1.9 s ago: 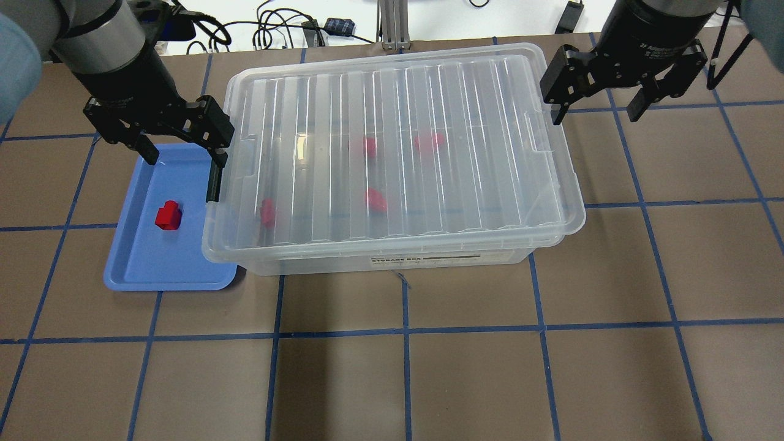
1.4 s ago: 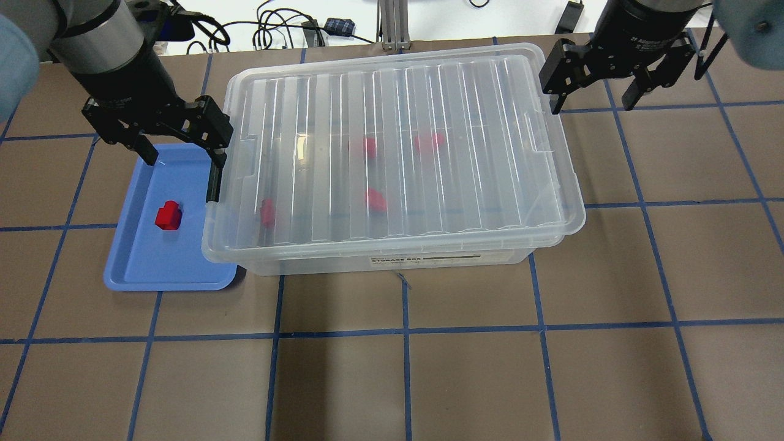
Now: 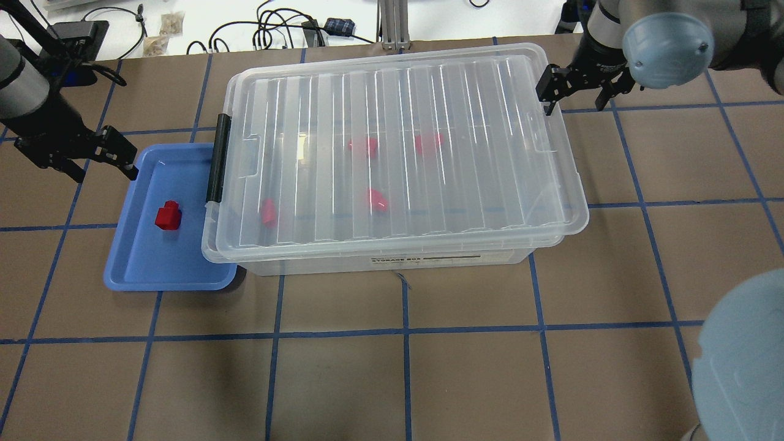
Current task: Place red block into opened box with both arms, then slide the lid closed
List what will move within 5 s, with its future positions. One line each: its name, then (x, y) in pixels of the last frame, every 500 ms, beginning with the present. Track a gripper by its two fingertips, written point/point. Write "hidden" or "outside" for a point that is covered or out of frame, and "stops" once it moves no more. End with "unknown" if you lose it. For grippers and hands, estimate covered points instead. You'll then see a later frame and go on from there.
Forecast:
red block: (168, 216) (168, 216) (168, 217) (168, 218) (161, 217) (152, 205) (163, 167) (174, 129) (205, 122) (257, 150) (284, 181)
clear ribbed plastic lid: (392, 151) (421, 148) (450, 146) (478, 145) (511, 145) (522, 146) stops
robot's left gripper: (91, 183)/(139, 182) (111, 202)/(153, 202) (130, 213)/(169, 213) (140, 218)/(176, 219) (153, 221)/(171, 221) (150, 210)/(161, 210) (133, 168)/(145, 168) (146, 121)/(160, 122) (219, 117)/(233, 117) (270, 152)/(284, 152) (281, 185)/(294, 185)
robot's right gripper: (556, 110)/(603, 107) (577, 108)/(626, 104) (602, 106)/(651, 102) (630, 107)/(679, 103) (664, 108)/(714, 107) (675, 108)/(726, 107) (678, 102)/(730, 100) (674, 71)/(732, 68) (617, 71)/(685, 70) (582, 83)/(651, 84) (569, 98)/(637, 97)

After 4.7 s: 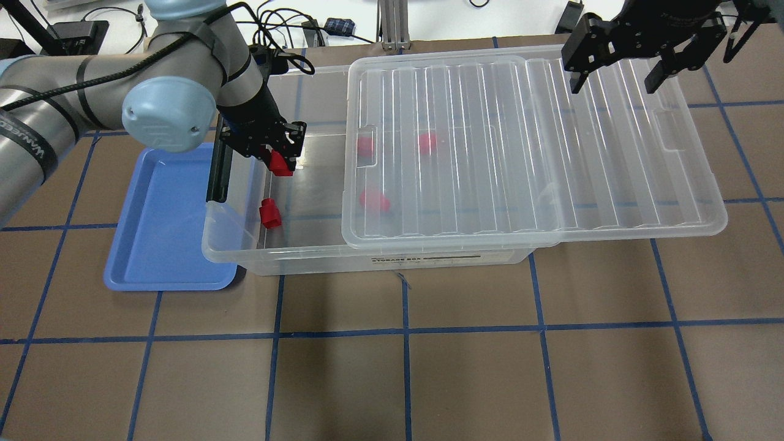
red block: (281, 163) (287, 188) (292, 202) (296, 210) (300, 218) stops
robot's left gripper: (277, 168)/(290, 168) (284, 195)/(297, 195) (290, 208)/(302, 207) (293, 218)/(305, 217) (293, 222)/(306, 222) (278, 215)/(314, 214) (257, 177)/(302, 177) (207, 133)/(260, 132) (162, 126)/(221, 123) (159, 144)/(219, 140) (156, 147)/(217, 143)
robot's right gripper: (576, 88)/(645, 89) (567, 101)/(634, 101) (566, 102)/(633, 101) (566, 102)/(633, 101) (566, 101)/(633, 100) (567, 99)/(634, 98) (567, 99)/(634, 98) (567, 100)/(634, 99) (567, 100)/(634, 98) (592, 87)/(659, 85) (696, 95)/(756, 90)

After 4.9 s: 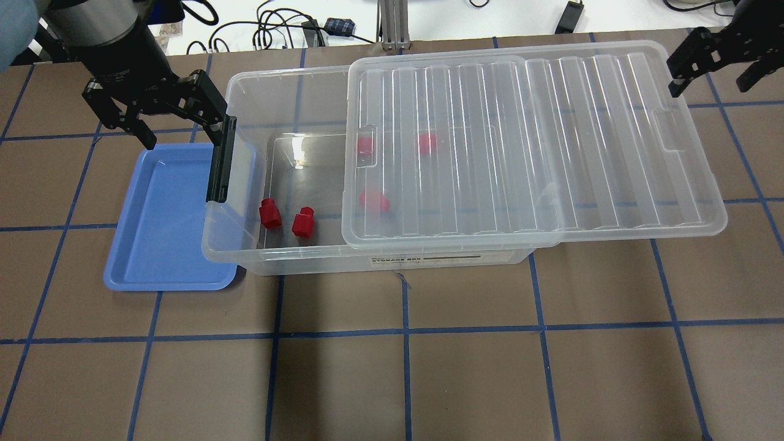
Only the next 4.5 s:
clear ribbed plastic lid: (522, 146) (522, 146) (522, 146) (487, 146) (443, 148) (395, 151) stops
robot's right gripper: (673, 90)/(736, 86) (719, 109)/(773, 104) (708, 122)/(758, 115) (660, 118)/(707, 110) (613, 118)/(660, 110) (572, 118)/(619, 111) (573, 104)/(622, 97) (594, 84)/(655, 78) (541, 103)/(608, 103) (533, 109)/(600, 108)

